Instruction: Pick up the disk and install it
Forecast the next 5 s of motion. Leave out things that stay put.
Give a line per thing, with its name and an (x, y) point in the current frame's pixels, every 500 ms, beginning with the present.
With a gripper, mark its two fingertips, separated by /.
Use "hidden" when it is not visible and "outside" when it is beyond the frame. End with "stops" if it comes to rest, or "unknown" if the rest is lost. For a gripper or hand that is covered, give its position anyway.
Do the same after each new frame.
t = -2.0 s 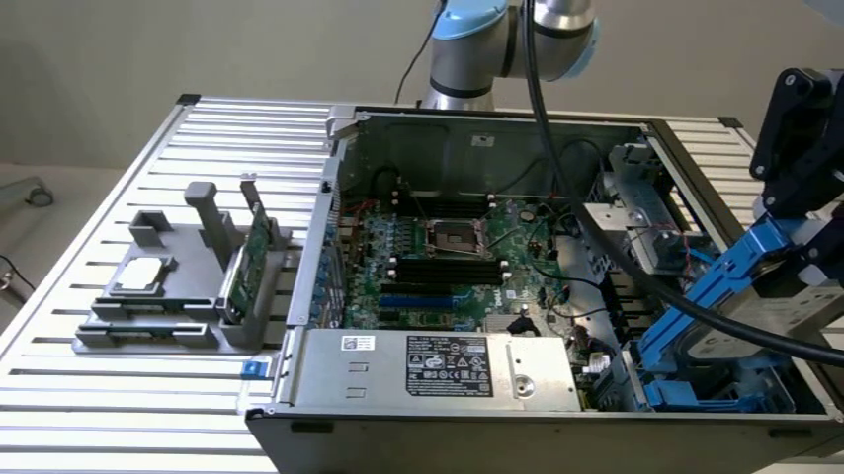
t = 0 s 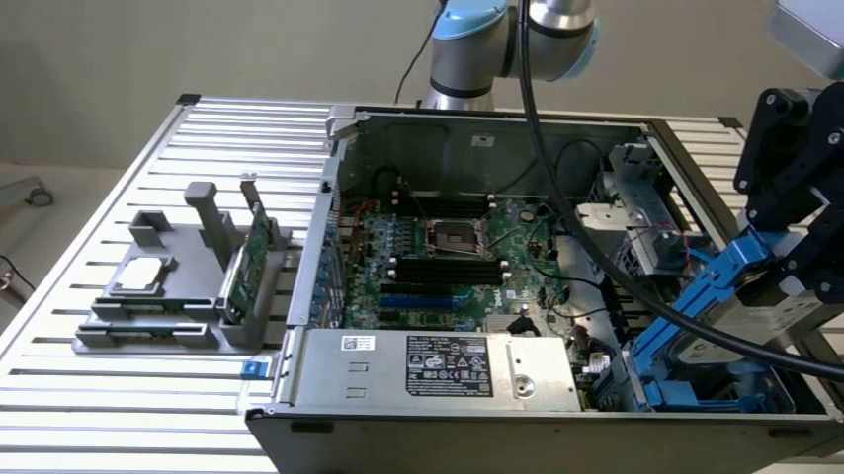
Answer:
hard disk in blue caddy: (738, 311) (737, 312) (736, 313) (735, 314) (734, 315) (729, 318) (724, 321) (721, 321) (721, 320) (725, 320) (711, 334)
gripper: (732, 269)/(751, 300) (735, 269)/(754, 299) (734, 271)/(753, 301) (732, 274)/(751, 305) (729, 277)/(747, 308) (723, 282)/(739, 313) (714, 288)/(730, 318) (706, 287)/(722, 317) (706, 284)/(721, 313) (714, 283)/(729, 312) (714, 278)/(731, 311)

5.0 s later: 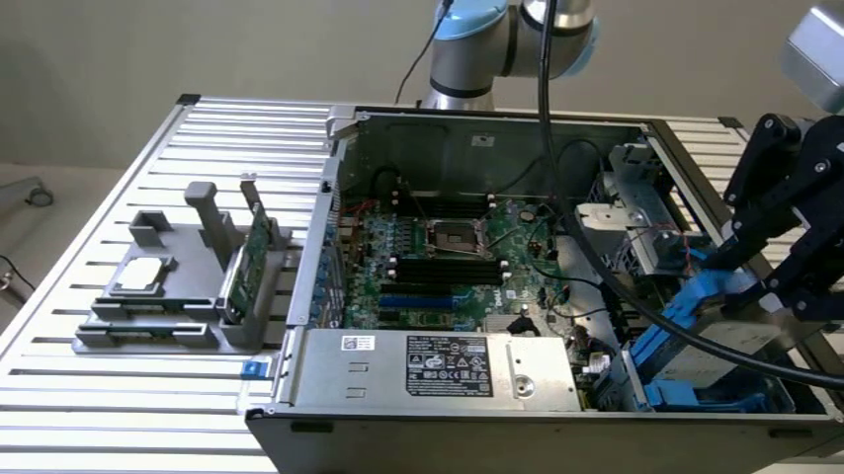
hard disk in blue caddy: (711, 334) (681, 377) stops
gripper: (714, 278)/(731, 311) (709, 268)/(735, 319) (708, 263)/(735, 319) (705, 264)/(731, 319) (701, 266)/(726, 320) (697, 271)/(722, 324) (699, 289)/(711, 316) (708, 303)/(709, 306) (720, 305)/(720, 306) (723, 313)/(724, 314) (724, 326)/(724, 327)

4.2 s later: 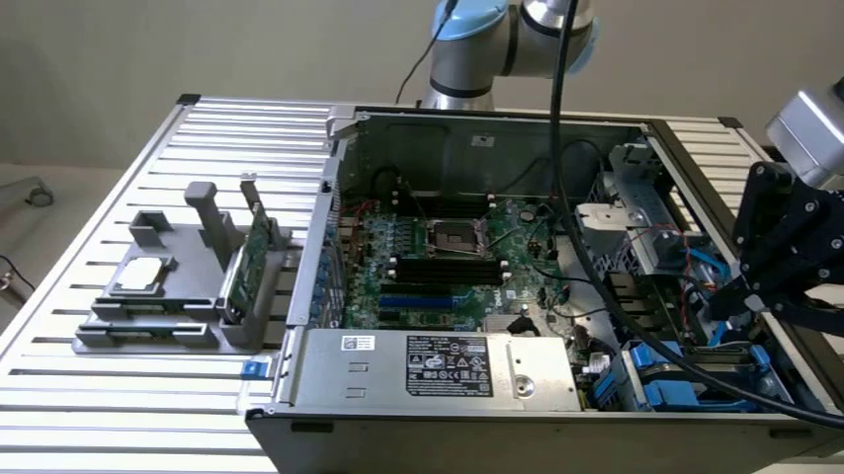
gripper: (723, 307)/(723, 308) (724, 318)/(724, 319) (724, 332)/(724, 333) (719, 341)/(719, 341) (713, 346)/(713, 347) (707, 352)/(707, 353) (701, 357)/(701, 358) (695, 363)/(696, 363) (692, 365)/(693, 366) (699, 357)/(699, 358) (707, 348)/(707, 349)

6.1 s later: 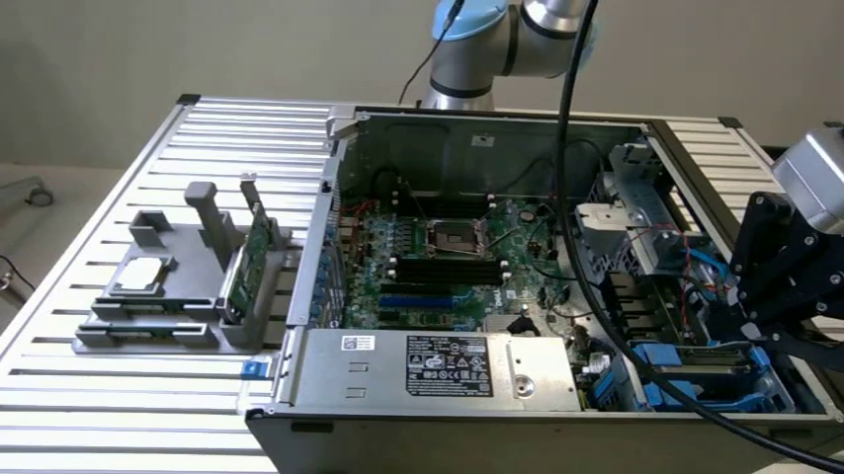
gripper: (719, 333)/(720, 334) (719, 333)/(720, 334) (719, 333)/(720, 334) (720, 332)/(720, 333) (720, 331)/(720, 332) (719, 325)/(722, 337) (720, 314)/(725, 348) (723, 312)/(725, 350) (726, 313)/(725, 350) (731, 314)/(725, 349) (735, 315)/(725, 348)

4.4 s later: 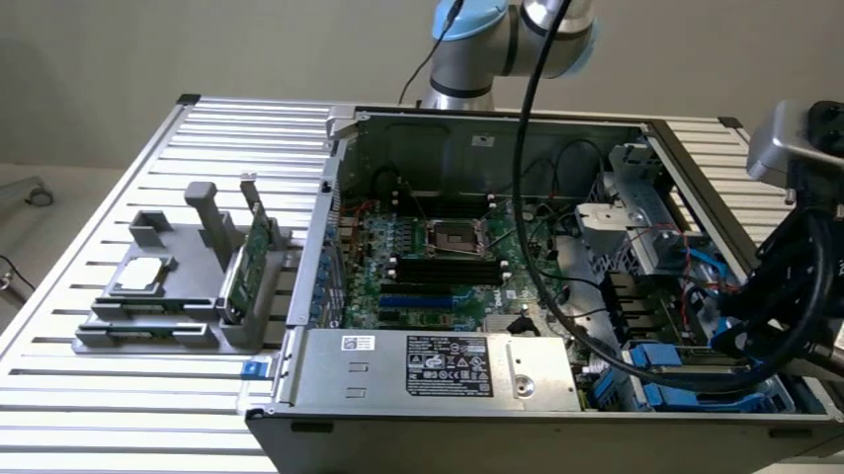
gripper: (730, 314)/(725, 349) (734, 315)/(725, 348) (739, 316)/(725, 348) (744, 318)/(727, 347) (749, 320)/(728, 346) (754, 322)/(730, 346) (759, 325)/(731, 346) (765, 327)/(733, 345) (770, 331)/(735, 345) (775, 334)/(737, 346) (780, 338)/(740, 346)

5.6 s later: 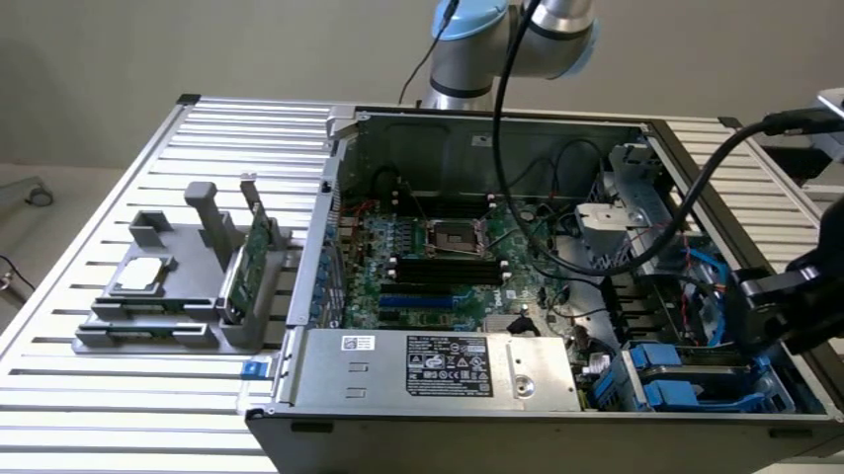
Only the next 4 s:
gripper: (786, 343)/(742, 347) (791, 347)/(745, 347) (795, 351)/(747, 348) (799, 356)/(750, 349) (803, 361)/(752, 351) (806, 366)/(754, 352) (808, 372)/(756, 355) (807, 379)/(755, 358) (799, 382)/(756, 362)

